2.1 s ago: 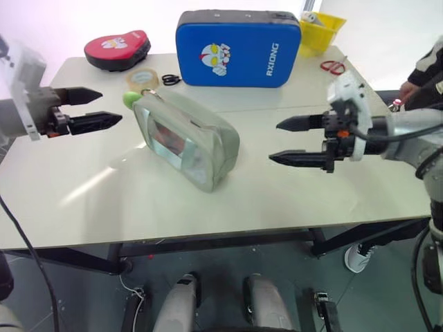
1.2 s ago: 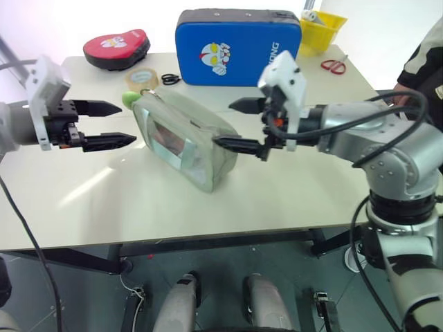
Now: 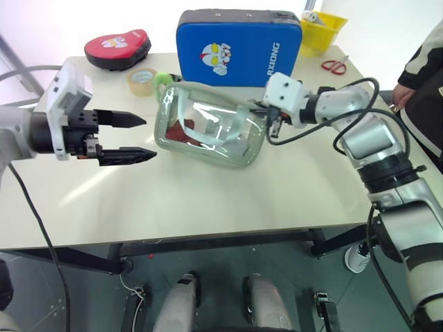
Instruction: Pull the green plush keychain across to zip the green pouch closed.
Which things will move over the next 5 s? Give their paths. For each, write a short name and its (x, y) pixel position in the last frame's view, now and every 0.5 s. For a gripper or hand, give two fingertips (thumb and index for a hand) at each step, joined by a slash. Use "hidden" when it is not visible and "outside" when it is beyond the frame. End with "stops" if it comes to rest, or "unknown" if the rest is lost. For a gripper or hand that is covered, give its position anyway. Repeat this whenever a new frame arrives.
green pouch: (210, 124) (221, 111) (228, 118) (225, 118) (228, 119) (233, 122) (224, 140) (217, 158) stops
green plush keychain: (163, 84) (203, 75) hidden hidden hidden (213, 90) (207, 111) (194, 128) (195, 128) hidden (193, 130)
left gripper: (147, 122)/(157, 154) (144, 124)/(154, 155) (144, 125)/(154, 156) (148, 120)/(159, 151) (138, 115)/(151, 144) (127, 108)/(143, 135) (118, 105)/(135, 128) (135, 106)/(149, 128) (165, 91)/(179, 120) (174, 114)/(172, 143) (186, 122)/(181, 132)
right gripper: (248, 102)/(246, 110) (262, 91)/(260, 98) (268, 113)/(264, 121) (245, 86)/(243, 128) (224, 89)/(222, 119) (227, 104)/(224, 111) (221, 136)/(218, 143) (218, 145)/(216, 153) stops
human hand: (397, 109)/(391, 107) outside (395, 100)/(388, 100) (391, 99)/(386, 98) (390, 105)/(384, 103) (390, 107)/(385, 104) (388, 104)/(381, 103) (391, 107)/(385, 105) stops

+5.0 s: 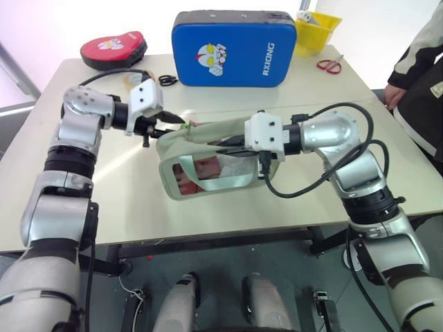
green pouch: (217, 158) (216, 154) (211, 146) (210, 150) (210, 153) (211, 155) (212, 156) (212, 157) stops
green plush keychain: (193, 130) (193, 120) (193, 105) hidden hidden hidden hidden hidden (208, 127) (199, 132) (201, 132)
left gripper: (186, 122)/(181, 132) (181, 117)/(180, 121) (177, 101)/(176, 107) (174, 104)/(175, 117) (174, 102)/(178, 123) (174, 100)/(179, 128) (168, 101)/(172, 131) (182, 102)/(184, 131) (192, 127)/(184, 136) (193, 120)/(191, 128) (181, 111)/(181, 138)

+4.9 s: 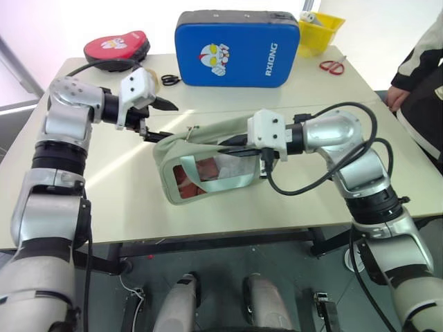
green pouch: (213, 158) (214, 161) (214, 163) (215, 161) (218, 156) (221, 150) (220, 152) (221, 151) stops
green plush keychain: (199, 133) (206, 127) (199, 137) (201, 133) (204, 122) (207, 111) (208, 116) (210, 114) (210, 113) (211, 114) (213, 118)
left gripper: (179, 109)/(179, 136) (193, 118)/(186, 147) (188, 123)/(183, 146) (202, 124)/(194, 138) (201, 115)/(196, 128) (200, 107)/(198, 117) (203, 91)/(200, 132) (183, 82)/(181, 124) (169, 95)/(177, 131) (174, 129)/(181, 160) (179, 135)/(181, 142)
right gripper: (218, 144)/(217, 151) (218, 144)/(217, 151) (219, 144)/(217, 151) (219, 143)/(217, 150) (220, 136)/(218, 143) (221, 129)/(218, 136) stops

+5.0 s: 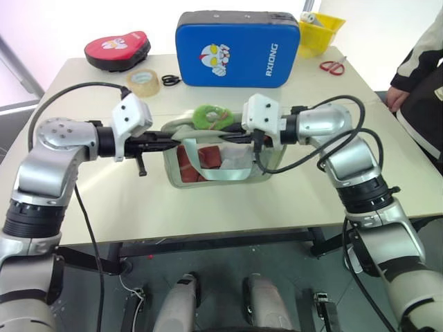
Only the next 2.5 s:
green plush keychain: (213, 118) (211, 116) (211, 115) (238, 104) (296, 109) (291, 156)
right gripper: (221, 129)/(218, 137) (224, 71)/(213, 107) (213, 98)/(206, 118) (243, 93)/(239, 98) (302, 101)/(298, 104) (289, 148)/(287, 150)

